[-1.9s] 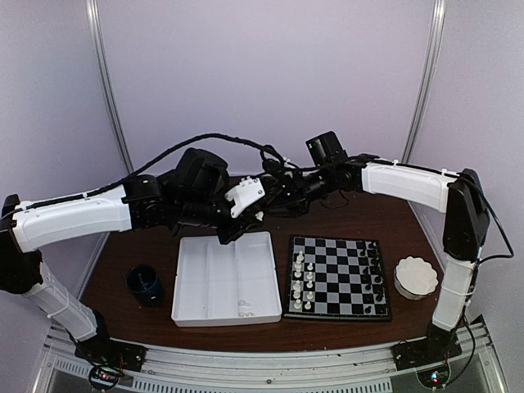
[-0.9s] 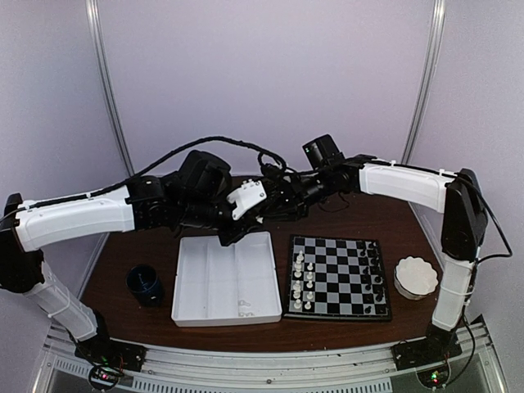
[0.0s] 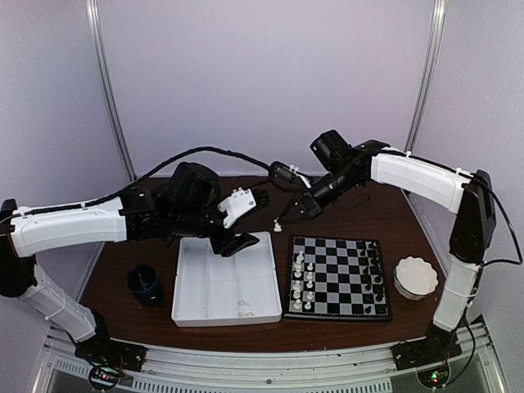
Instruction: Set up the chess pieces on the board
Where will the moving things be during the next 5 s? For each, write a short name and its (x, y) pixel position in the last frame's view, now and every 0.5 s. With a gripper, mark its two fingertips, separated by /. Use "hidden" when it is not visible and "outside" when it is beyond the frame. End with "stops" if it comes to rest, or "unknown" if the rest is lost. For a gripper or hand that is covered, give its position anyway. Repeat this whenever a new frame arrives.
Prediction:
white chess knight: (278, 225) (293, 235) (302, 242) (301, 244) (300, 247) (300, 247) (300, 247) hidden hidden hidden hidden
robot's left gripper: (246, 216)/(257, 240) (215, 186)/(234, 198) (205, 195)/(222, 201) (206, 193)/(222, 199) (206, 193)/(222, 199) (207, 194)/(222, 199) (215, 205)/(231, 210) (178, 215)/(197, 217) (166, 215)/(186, 216) (166, 215)/(185, 216) (172, 217)/(190, 218)
robot's right gripper: (281, 222)/(281, 222) (308, 237)/(308, 236) (300, 240)/(300, 240) (300, 244)/(300, 243) (300, 244)/(300, 243) (299, 246)/(301, 242) (310, 220)/(314, 212) (264, 292)/(264, 281) (249, 309)/(249, 298) (248, 307)/(249, 302) (246, 304)/(246, 303)

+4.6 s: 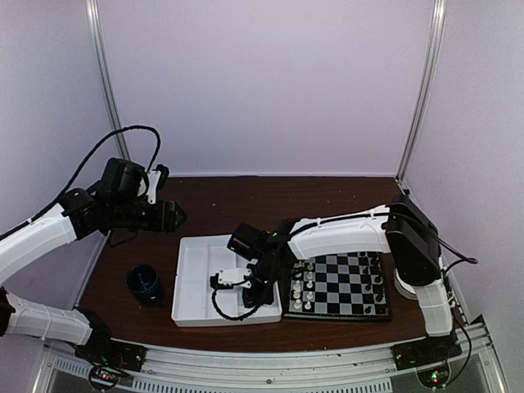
white chess pawn: (244, 303) (246, 301) (261, 258) (261, 257) (261, 257) (262, 256) (262, 254) (265, 237) (266, 221) (264, 214) (267, 215)
robot's left gripper: (166, 215)/(185, 216) (178, 221)/(195, 223) (216, 229)/(225, 230) (243, 251)/(250, 246) (253, 256)/(259, 251) (257, 255)/(261, 251) (262, 255)/(264, 252) (263, 244)/(265, 242) (262, 217)/(263, 214) (264, 213)/(264, 211) (263, 213)/(264, 208)
robot's right gripper: (247, 307)/(247, 302) (251, 302)/(251, 301) (262, 260)/(262, 259) (262, 258)/(263, 257) (263, 257)/(263, 256) (263, 257)/(264, 256) (266, 257)/(266, 256) (273, 239)/(276, 230) (273, 226)/(276, 230) (268, 210)/(268, 214) (268, 214)/(268, 215)

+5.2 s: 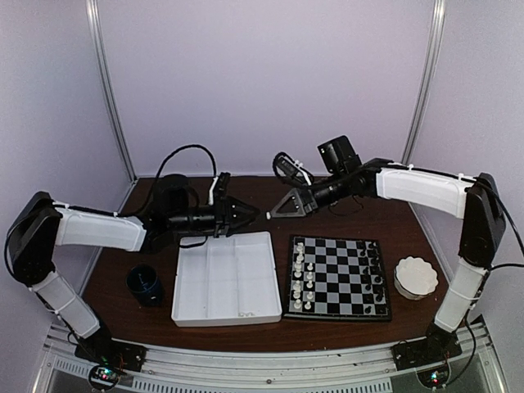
white chess pawn: (270, 215) (283, 229) (296, 242) (309, 255) stops
white chess pawn: (242, 314) (242, 314) (242, 314) (242, 314) (242, 314) (242, 314) (242, 314) (241, 314) (241, 310) (241, 305) (241, 297)
white chess rook: (247, 314) (247, 314) (247, 314) (247, 314) (247, 314) (247, 314) (247, 314) (247, 314) hidden hidden (253, 297)
robot's left gripper: (255, 218)/(258, 210) (220, 175)/(234, 178) (204, 200)/(219, 204) (205, 201)/(219, 204) (206, 202)/(220, 205) (227, 217)/(238, 223) (246, 296)/(254, 307) (244, 300)/(248, 314) (253, 308)/(251, 322) (262, 301)/(262, 304) (256, 288)/(258, 299)
robot's right gripper: (273, 215)/(273, 215) (315, 242)/(315, 241) (316, 254)/(316, 253) (313, 256)/(313, 255) (312, 259)/(313, 254) (322, 239)/(324, 232) (341, 230)/(344, 221) (348, 234)/(351, 225) stops

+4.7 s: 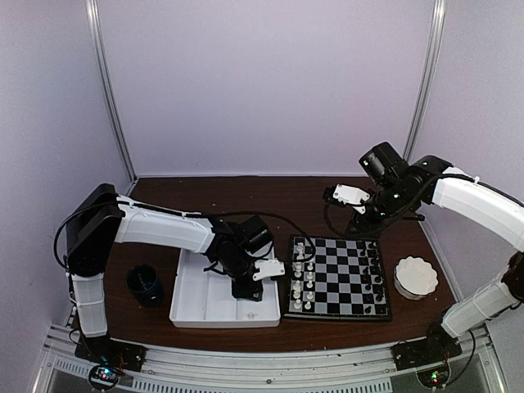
white chess rook: (254, 296) (251, 297) (251, 297) (251, 297) (254, 296) (253, 292) (251, 293) (250, 295) (249, 295) hidden (267, 280)
robot's left gripper: (259, 293)/(259, 301) (252, 289)/(254, 298) (245, 262)/(254, 268) (245, 284)/(257, 285) (248, 298)/(262, 296) (244, 288)/(257, 287) (241, 287)/(256, 287) (240, 293)/(250, 293) (241, 297)/(247, 297) (245, 286)/(250, 288) (245, 231)/(250, 230)
robot's right gripper: (347, 233)/(351, 223) (347, 233)/(351, 224) (346, 234)/(350, 225) (340, 235)/(343, 226) (343, 229)/(346, 219) (342, 233)/(345, 223) (343, 235)/(345, 224) (341, 236)/(344, 226) (341, 237)/(343, 227) (337, 237)/(339, 228) (318, 231)/(320, 224)

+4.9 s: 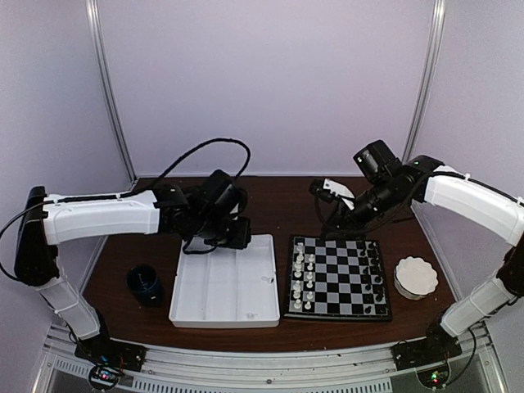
white chess pawn: hidden (272, 204) (277, 199) (281, 196) (302, 206) hidden (313, 247) stops
robot's left gripper: (244, 238)/(250, 239) (269, 201)/(273, 197) (279, 194)/(281, 189) (281, 196)/(284, 186) (228, 201)/(252, 184) (198, 197)/(231, 195) (188, 199)/(221, 200) (188, 202)/(221, 203) stops
robot's right gripper: (321, 238)/(323, 231) (283, 209)/(286, 203) (276, 202)/(281, 197) (281, 197)/(281, 196) (306, 212)/(307, 211) (319, 244)/(319, 243) (320, 249)/(320, 248) (321, 252)/(321, 251) (319, 251)/(320, 249) (318, 251)/(319, 248) (315, 248)/(315, 248)

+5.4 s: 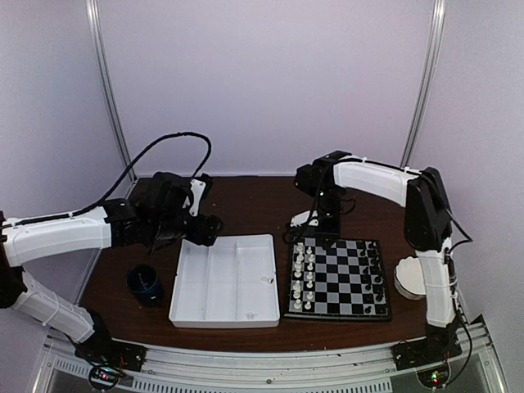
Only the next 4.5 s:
white chess pawn: (251, 315) (251, 315) (251, 315) (251, 315) (255, 308) (266, 287) (292, 246) (304, 236) (310, 235) (309, 237)
robot's left gripper: (199, 217)/(223, 226) (248, 257)/(263, 260) (246, 293)/(259, 300) (242, 306)/(252, 311) (246, 311)/(253, 315) (250, 309)/(252, 310) (292, 239)/(293, 240) (301, 232)/(302, 233) (309, 235)/(310, 235) (307, 234)/(308, 235)
robot's right gripper: (328, 248)/(328, 244) (346, 240)/(348, 234) (347, 248)/(349, 242) (345, 247)/(348, 241) (345, 247)/(348, 241) (345, 246)/(348, 240) (358, 239)/(361, 233) (361, 245)/(364, 240) stops

